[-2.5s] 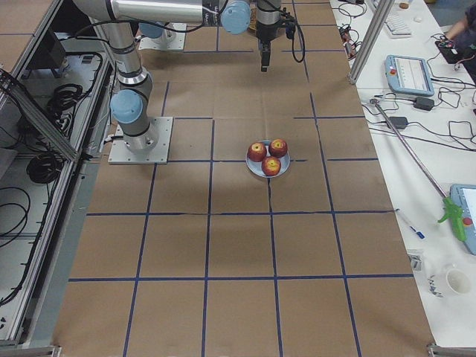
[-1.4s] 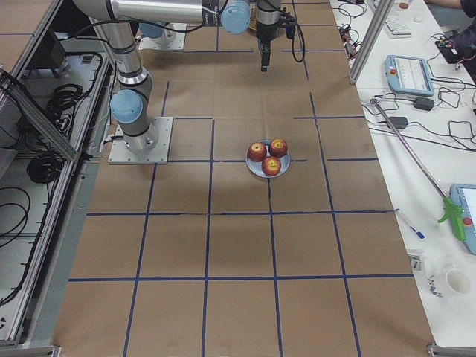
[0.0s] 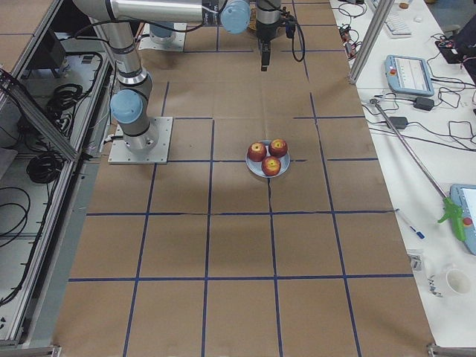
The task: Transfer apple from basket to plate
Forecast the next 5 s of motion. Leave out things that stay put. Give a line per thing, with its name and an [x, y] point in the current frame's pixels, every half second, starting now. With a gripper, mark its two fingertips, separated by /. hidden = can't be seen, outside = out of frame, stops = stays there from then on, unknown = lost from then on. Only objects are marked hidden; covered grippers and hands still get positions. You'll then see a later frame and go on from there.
robot's left gripper: outside outside/[253, 3] [264, 6]/[262, 14] [262, 11]/[261, 19] [263, 13]/[262, 21] [264, 15]/[263, 23] [266, 18]/[265, 23] [268, 16]/[268, 21] [272, 28]/[273, 33] [272, 48]/[274, 53] [272, 63]/[273, 70]

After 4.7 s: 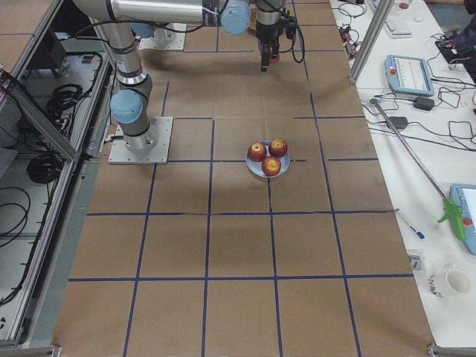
red-yellow apple: [273, 55] [271, 65] [269, 75] stops
robot's left gripper: [273, 53]/[274, 59] [271, 67]/[272, 74] [269, 71]/[270, 77] [271, 64]/[272, 74] [273, 44]/[275, 54] [270, 15]/[271, 26] outside/[261, 3] outside outside stops
robot's right gripper: [263, 56]/[263, 71] [263, 56]/[263, 71] [263, 56]/[263, 71] [263, 56]/[263, 71] [263, 56]/[264, 71] [263, 54]/[264, 69] [267, 45]/[267, 58] [269, 43]/[268, 55] [270, 50]/[270, 62] [271, 61]/[271, 73] [271, 68]/[271, 79]

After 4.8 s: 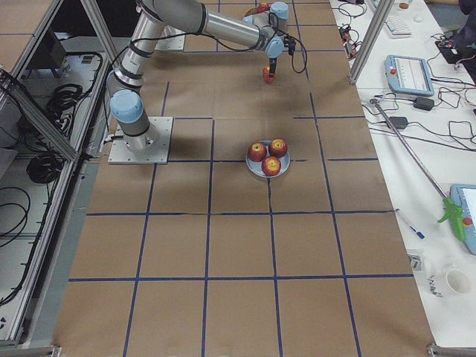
red-yellow apple: [269, 74] [272, 71] [274, 67] [277, 64] [276, 89] [275, 118] [273, 134] [271, 146] stops
robot's right gripper: [271, 66]/[271, 77] [271, 70]/[270, 81] [274, 68]/[274, 74] [279, 61]/[279, 68] [282, 83]/[283, 92] [277, 115]/[280, 125] [272, 137]/[276, 147] [272, 143]/[276, 153] [271, 138]/[278, 154] [274, 117]/[282, 133] [266, 74]/[271, 90]

